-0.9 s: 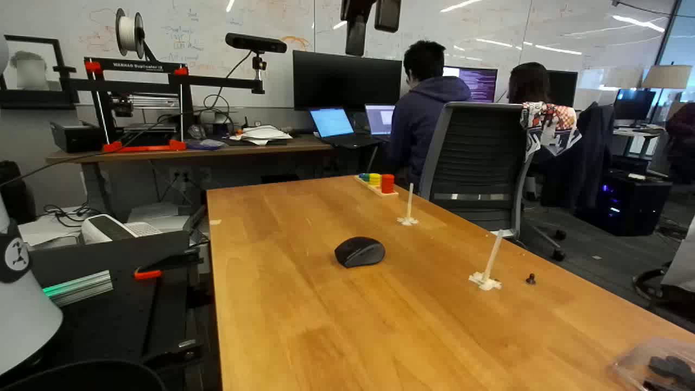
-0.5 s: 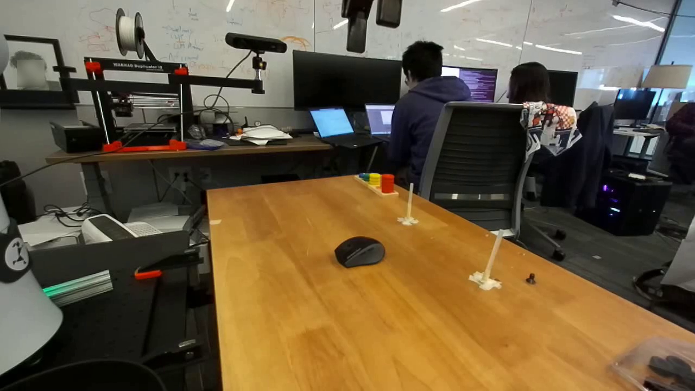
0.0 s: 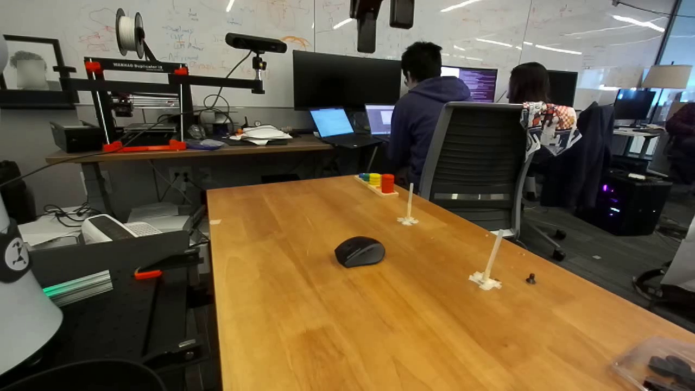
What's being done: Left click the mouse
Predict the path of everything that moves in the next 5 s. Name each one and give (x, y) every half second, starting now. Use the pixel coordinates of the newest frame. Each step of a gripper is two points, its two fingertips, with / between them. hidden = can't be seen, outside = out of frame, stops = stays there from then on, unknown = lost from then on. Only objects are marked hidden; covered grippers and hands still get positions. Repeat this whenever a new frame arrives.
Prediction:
gripper: (403, 27)/(369, 52) (402, 80)/(370, 91) (379, 137)/(359, 137) (353, 164)/(352, 164) (370, 180)/(369, 180) (364, 200)/(363, 199) (357, 209)/(356, 209) (359, 211)/(358, 211) (336, 210)/(336, 210) (341, 202)/(340, 202) (342, 195)/(342, 195)

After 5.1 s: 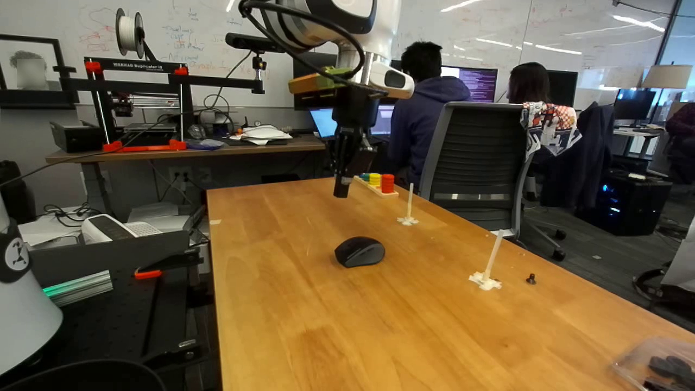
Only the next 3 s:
gripper: (341, 198)/(341, 198) (333, 221)/(333, 221) (341, 243)/(341, 243) (341, 255)/(340, 255) (340, 259)/(339, 259) (348, 234)/(347, 234) (342, 199)/(340, 198)

